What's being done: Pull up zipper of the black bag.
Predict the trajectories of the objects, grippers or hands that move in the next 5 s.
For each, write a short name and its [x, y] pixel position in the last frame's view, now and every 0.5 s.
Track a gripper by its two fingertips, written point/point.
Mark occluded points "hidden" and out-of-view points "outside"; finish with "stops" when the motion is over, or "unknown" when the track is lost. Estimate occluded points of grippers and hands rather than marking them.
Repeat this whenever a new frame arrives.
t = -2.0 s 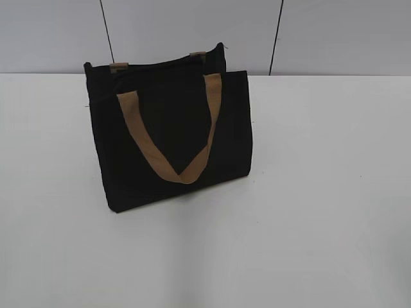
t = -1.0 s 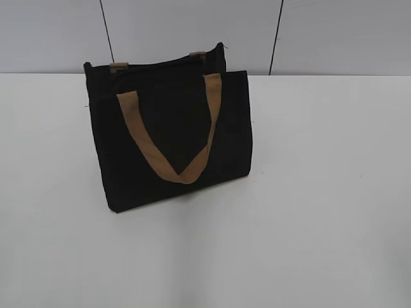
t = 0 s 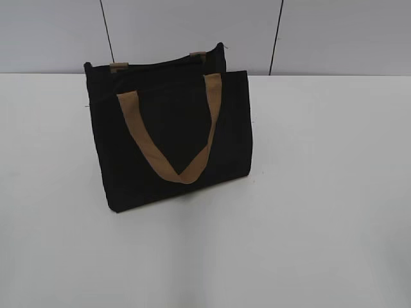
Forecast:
robot's left gripper: outside outside outside [55, 126]/[72, 135] [81, 131]/[92, 143] [97, 133]/[105, 149] [111, 134]/[118, 150] [112, 142]/[113, 145] [89, 113]/[91, 115] [68, 83]/[69, 85] [65, 77]/[66, 78]
robot's right gripper: outside outside outside outside outside [384, 37]/outside [326, 17]/[355, 7] [313, 14]/[343, 7] [233, 13]/[263, 4] [126, 35]/[158, 26] [85, 87]/[111, 78]

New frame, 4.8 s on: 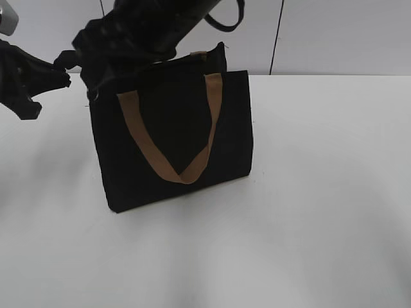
robot's left gripper: [65, 77]/[66, 79] [62, 72]/[63, 73] [59, 63]/[60, 65] [62, 63]/[63, 64] [60, 63]/[62, 64] [50, 71]/[51, 72] [54, 71]/[55, 73] [60, 79]/[61, 81] [47, 77]/[48, 79] [29, 91]/[30, 93] [26, 92]/[27, 93]
robot's right gripper: [91, 79]/[119, 68] [72, 77]/[101, 71] [79, 92]/[105, 86] [85, 91]/[101, 87] [98, 83]/[99, 83] [118, 83]/[118, 83] [115, 81]/[115, 81] [122, 68]/[122, 68] [122, 60]/[122, 60] [156, 55]/[156, 55] [202, 55]/[202, 55]

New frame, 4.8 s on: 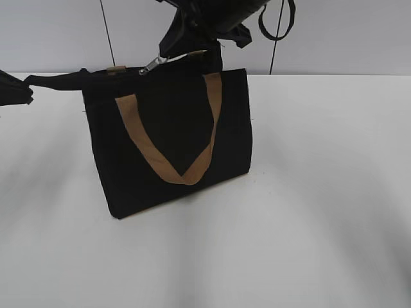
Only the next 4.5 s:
robot's left gripper: [26, 92]/[27, 93] [27, 91]/[28, 92] [28, 69]/[38, 77] [8, 40]/[36, 51] outside outside outside stops
robot's right gripper: [169, 51]/[169, 51] [237, 56]/[237, 56] [235, 38]/[252, 34] [246, 62]/[272, 48] [316, 7]/outside outside outside outside outside outside

